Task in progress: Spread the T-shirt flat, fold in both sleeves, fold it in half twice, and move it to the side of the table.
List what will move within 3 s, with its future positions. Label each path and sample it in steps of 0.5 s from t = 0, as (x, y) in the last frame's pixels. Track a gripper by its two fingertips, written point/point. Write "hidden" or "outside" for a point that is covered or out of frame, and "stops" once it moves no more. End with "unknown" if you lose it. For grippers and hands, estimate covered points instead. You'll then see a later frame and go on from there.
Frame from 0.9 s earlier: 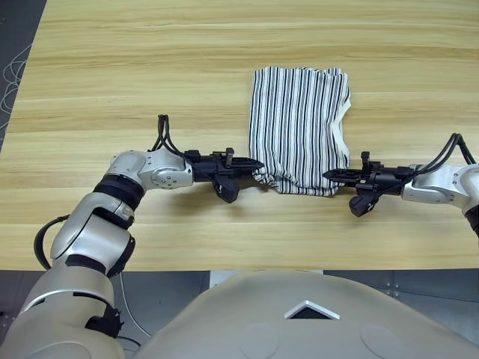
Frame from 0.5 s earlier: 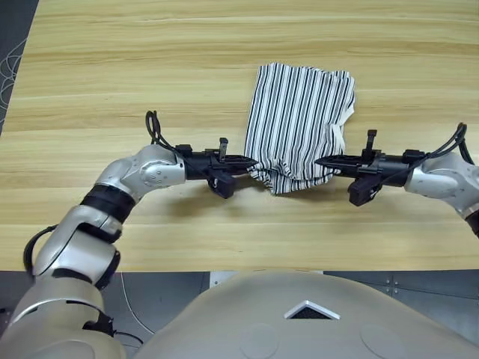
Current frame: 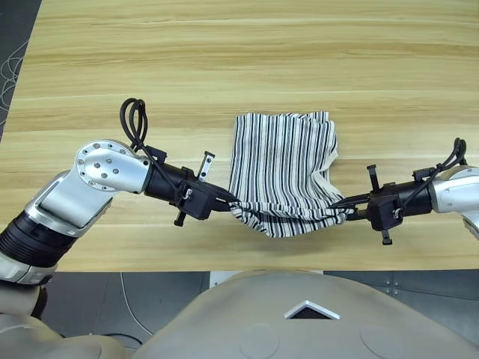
black and white striped T-shirt: (285, 174) (287, 161) (282, 152) (282, 148) (287, 139) (332, 130) (432, 128)
left gripper: (242, 202)/(240, 207) (251, 171)/(248, 179) (244, 131)/(241, 141) (231, 95)/(234, 105) (214, 66)/(221, 75) (188, 47)/(197, 53) (154, 28)/(165, 29)
right gripper: (328, 207)/(334, 216) (332, 163)/(336, 176) (324, 130)/(325, 142) (323, 111)/(319, 123) (323, 63)/(313, 78) (355, 53)/(347, 66) (435, 125)/(440, 133)

